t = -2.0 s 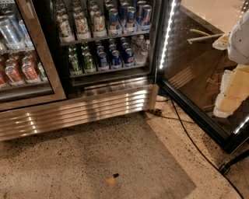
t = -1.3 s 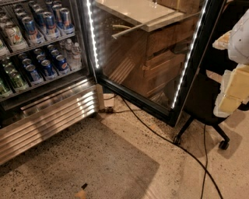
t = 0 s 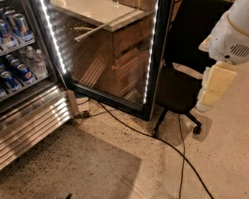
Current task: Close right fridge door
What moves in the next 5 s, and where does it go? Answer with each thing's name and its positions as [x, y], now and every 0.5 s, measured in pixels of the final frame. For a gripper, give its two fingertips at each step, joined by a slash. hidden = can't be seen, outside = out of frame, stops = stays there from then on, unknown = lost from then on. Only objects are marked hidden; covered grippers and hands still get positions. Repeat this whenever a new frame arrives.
gripper with yellow fingers: [200, 48]/[199, 108] [185, 52]/[185, 110] [179, 56]/[181, 110] [179, 57]/[186, 109] [178, 56]/[187, 108] [179, 46]/[183, 93] [178, 43]/[181, 87] [178, 46]/[182, 87] [177, 52]/[182, 89] [175, 56]/[178, 87] [172, 63]/[175, 81]

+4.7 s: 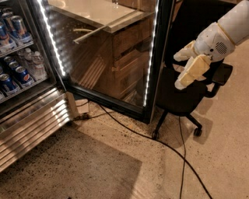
steel-framed glass fridge door: [111, 53] [111, 53] [111, 55] [111, 57] [111, 59] [111, 62] [98, 64] [97, 66] [129, 67] [161, 68] [175, 68]
gripper with yellow fingers: [174, 58]/[177, 87] [172, 66]/[174, 79] [171, 70]/[173, 75] [172, 71]/[174, 75] stops

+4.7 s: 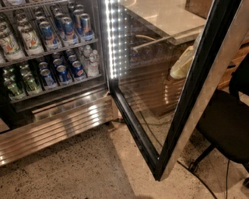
steel-framed glass fridge door: [171, 68] [176, 68] [170, 66] [171, 65] [176, 61] [182, 60] [184, 65] [185, 69] [184, 72] [182, 73] [179, 74]

